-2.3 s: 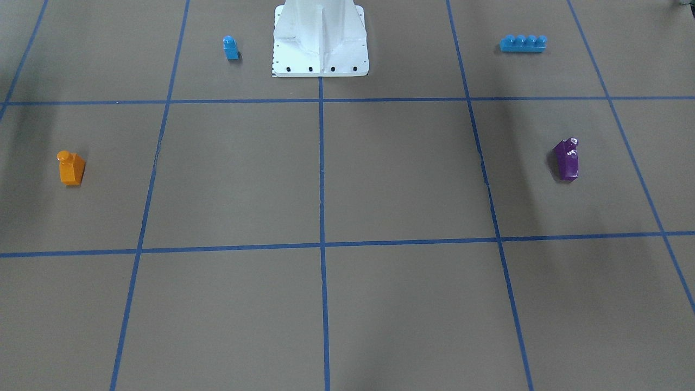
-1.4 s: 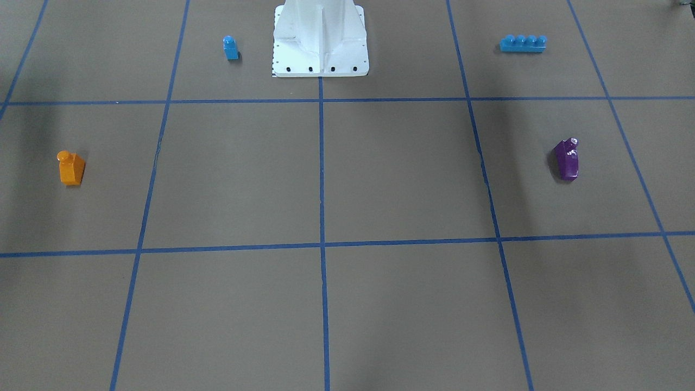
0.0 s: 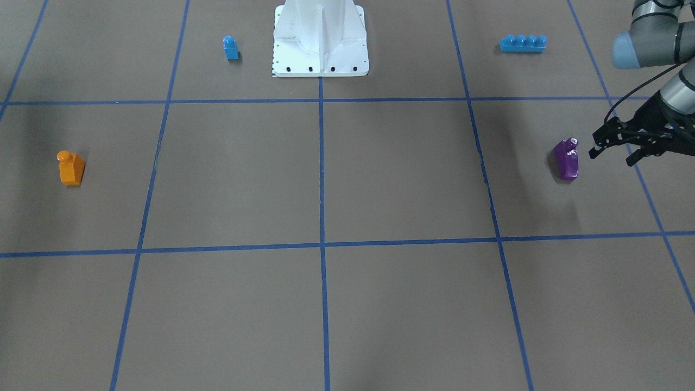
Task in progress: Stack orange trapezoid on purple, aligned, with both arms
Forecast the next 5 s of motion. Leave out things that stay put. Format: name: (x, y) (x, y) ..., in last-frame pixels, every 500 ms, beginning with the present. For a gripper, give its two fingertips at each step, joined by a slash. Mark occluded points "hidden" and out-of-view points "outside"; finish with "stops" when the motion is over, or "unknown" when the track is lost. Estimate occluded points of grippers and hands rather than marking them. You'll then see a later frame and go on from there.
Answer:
purple trapezoid block: (567, 160) (567, 160) (567, 160) (564, 155) (558, 149) (470, 156) (382, 162) (346, 170) (326, 177) (317, 182) (320, 184)
robot's left gripper: (628, 164)/(593, 157) (601, 164)/(566, 159) (585, 164)/(560, 161) (576, 163)/(562, 161) (565, 149)/(551, 148) (494, 151)/(479, 150) (383, 161)/(369, 161) (333, 171)/(319, 172) (319, 180)/(305, 181) (324, 185)/(310, 185) (327, 187)/(313, 187)

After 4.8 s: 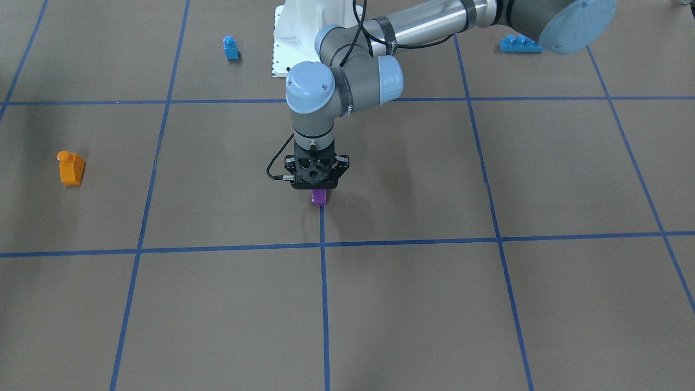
orange trapezoid block: (71, 168) (71, 168) (71, 168) (71, 168) (71, 168) (71, 168) (71, 168) (76, 170) (83, 171) (90, 173) (149, 171)
robot's left gripper: (326, 186)/(312, 186) (328, 187)/(314, 187) (330, 188)/(316, 187) (340, 185)/(305, 185) (385, 178)/(346, 173) (482, 164)/(441, 153) (496, 162)/(456, 150) stops
robot's right gripper: outside outside outside outside outside (54, 169)/(12, 176) (82, 164)/(42, 169) (84, 160)/(50, 163) (78, 162)/(63, 163) (87, 163)/(72, 165) (138, 178)/(123, 181)

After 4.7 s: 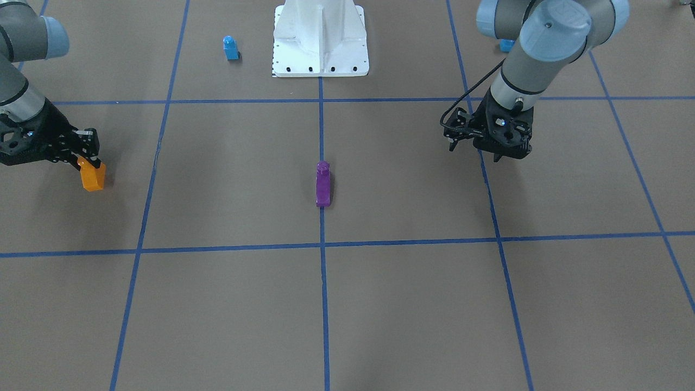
orange trapezoid block: (92, 174) (181, 169) (270, 164) (302, 165) (313, 168) (319, 170) stops
robot's right gripper: (100, 167)/(86, 170) (173, 179)/(159, 181) (279, 157)/(265, 158) (323, 156)/(309, 156) (326, 160)/(312, 160) (327, 163)/(313, 163) (327, 165)/(313, 165) (327, 165)/(314, 165) (329, 169)/(312, 169) (339, 171)/(301, 172) (311, 180)/(267, 181)

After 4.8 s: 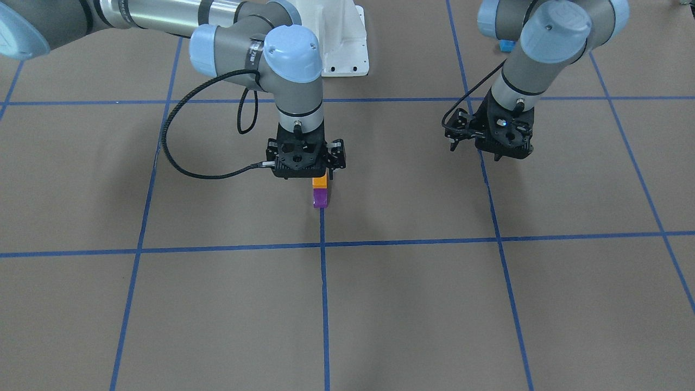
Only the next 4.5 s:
robot's left gripper: (495, 159)/(455, 149) (517, 160)/(476, 152) (593, 163)/(549, 151) (682, 151)/(635, 138) outside outside outside stops
robot's right gripper: (328, 178)/(287, 178) (242, 189)/(194, 193) (52, 194)/outside outside outside outside outside outside outside outside

